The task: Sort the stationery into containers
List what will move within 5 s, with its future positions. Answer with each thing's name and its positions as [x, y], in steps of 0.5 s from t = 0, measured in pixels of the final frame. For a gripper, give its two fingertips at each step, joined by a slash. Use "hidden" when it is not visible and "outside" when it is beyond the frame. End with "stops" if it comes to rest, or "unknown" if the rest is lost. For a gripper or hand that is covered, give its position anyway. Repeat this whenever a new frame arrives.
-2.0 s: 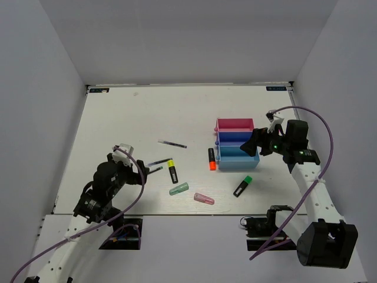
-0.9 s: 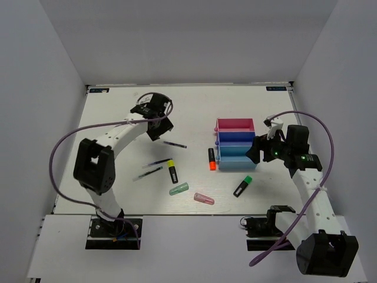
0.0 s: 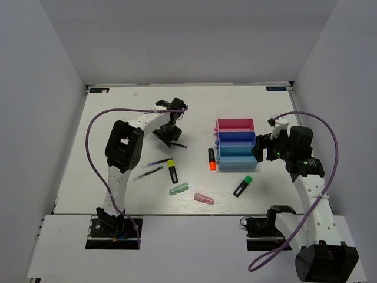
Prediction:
purple pen: [173, 144] [171, 147] [169, 148] [184, 133] [225, 108] [232, 112] [233, 130] stops
robot's left gripper: [169, 147]/[175, 141] [169, 149]/[171, 148] [169, 150]/[169, 150] [179, 133]/[179, 133] [229, 106]/[229, 106] [236, 112]/[236, 112] [233, 109]/[239, 116] [192, 111]/[198, 112] [152, 158]/[154, 156] [130, 165]/[148, 167] [103, 165]/[124, 161]
robot's right gripper: [252, 150]/[268, 144] [253, 149]/[269, 143] [253, 149]/[269, 143] [252, 150]/[268, 144] [251, 151]/[266, 145] [252, 151]/[267, 144] [252, 151]/[268, 144] [254, 151]/[258, 149] [242, 158]/[246, 154] [191, 164]/[198, 151] [166, 168]/[174, 160]

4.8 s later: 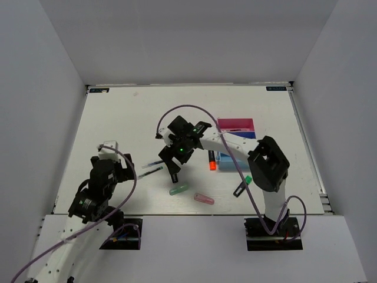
yellow-capped highlighter: [173, 172] [175, 171] [177, 169] [180, 166] [188, 152] hidden hidden [232, 143] hidden hidden hidden
robot's left gripper: [112, 165]/[132, 164] [102, 165]/[122, 161] [101, 165]/[122, 161] [101, 165]/[122, 161] [101, 165]/[122, 161] [105, 165]/[126, 162] [110, 166]/[130, 164] [133, 170]/[133, 170] [132, 173]/[150, 176] [131, 173]/[147, 175] [143, 169]/[148, 171]
robot's right gripper: [171, 173]/[180, 161] [166, 170]/[175, 163] [171, 166]/[175, 164] [175, 165]/[179, 162] [183, 145]/[186, 141] [223, 139]/[225, 134] [226, 136]/[226, 131] [225, 136]/[225, 136] [195, 192]/[193, 178] [201, 182]/[201, 172] [216, 176]/[217, 169]

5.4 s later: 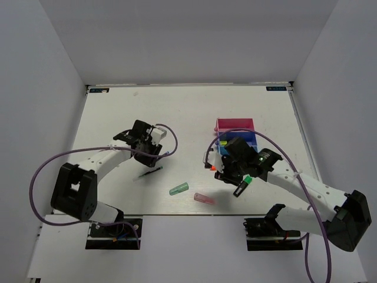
blue pen: [156, 160] [156, 159] [159, 149] [200, 132] [233, 122] [233, 129] stops
green pen: [148, 173] [148, 173] [148, 173] [148, 173] [148, 173] [148, 173] [148, 173] [148, 173] [148, 174] [150, 173] [193, 142]
robot's left gripper: [148, 161]/[154, 165] [148, 163]/[153, 166] [156, 158]/[156, 158] [219, 107]/[219, 107] [231, 123]/[232, 123] [230, 121]/[230, 121] [167, 148]/[177, 160] [149, 168]/[157, 178] [151, 169]/[156, 174] [153, 171]/[154, 172] [204, 131]/[205, 132]
robot's right gripper: [225, 181]/[226, 174] [225, 180]/[227, 173] [224, 181]/[229, 165] [250, 147]/[250, 147] [264, 138]/[264, 138] [264, 138]/[264, 138] [239, 160]/[239, 160] [237, 165]/[237, 165] [237, 165]/[237, 165] [237, 165]/[238, 164] [244, 157]/[244, 157]

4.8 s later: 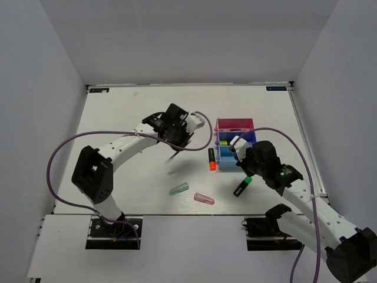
green pen: [178, 151] [218, 127] [232, 116] [236, 109] [234, 120] [234, 127] stops
robot's left gripper: [182, 148]/[183, 149] [229, 118]/[230, 119] [238, 112]/[239, 113] [241, 103]/[242, 104] [235, 109]/[239, 113] [231, 114]/[231, 114] [153, 148]/[169, 154] [143, 165]/[159, 170] stops
robot's right gripper: [240, 163]/[240, 163] [248, 153]/[248, 153] [248, 152]/[248, 152] [249, 152]/[249, 152] [248, 153]/[253, 149] [240, 161]/[245, 155] [241, 194]/[236, 186] [242, 192]/[235, 185] [240, 189]/[240, 189] [234, 184]/[234, 184] [241, 199]/[235, 189]

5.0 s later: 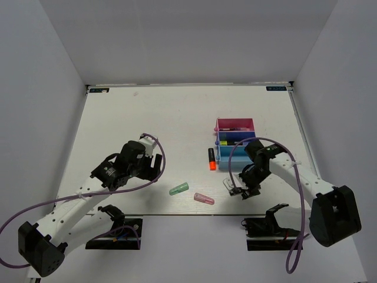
green-capped highlighter: [242, 190] [242, 190] [242, 188] [238, 168] hidden hidden hidden hidden hidden hidden hidden
robot's left gripper: [144, 166]/[160, 172] [144, 167]/[160, 173] [145, 167]/[161, 174] [146, 169]/[162, 175] [148, 170]/[164, 177] [150, 172]/[165, 179] [176, 159]/[180, 160] [204, 153]/[214, 153] [207, 154]/[210, 153] [212, 152]/[212, 152] [214, 153]/[214, 153]
robot's right gripper: [241, 199]/[235, 189] [241, 195]/[236, 186] [240, 191]/[239, 188] [234, 179]/[232, 174] [238, 143]/[238, 139] [238, 143]/[238, 135] [238, 135]/[238, 135] [245, 138]/[247, 137] [247, 144]/[248, 143] stops

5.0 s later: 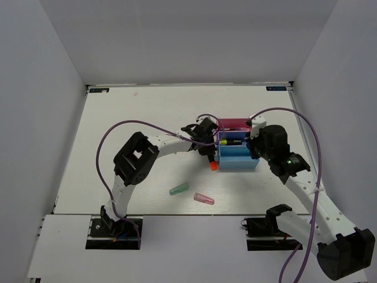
orange-capped highlighter: [211, 159] [208, 162] [206, 164] [206, 164] [206, 164] [206, 164] [206, 162] [199, 165] [195, 148] [223, 136] [236, 131]
robot's left gripper: [214, 153]/[214, 153] [206, 157]/[206, 157] [196, 151]/[208, 151] [196, 158]/[203, 164] [199, 159]/[204, 167] [200, 160]/[204, 168] [201, 161]/[203, 165] [196, 163]/[198, 167] [182, 153]/[185, 158] [217, 132]/[220, 137] [230, 131]/[233, 135]

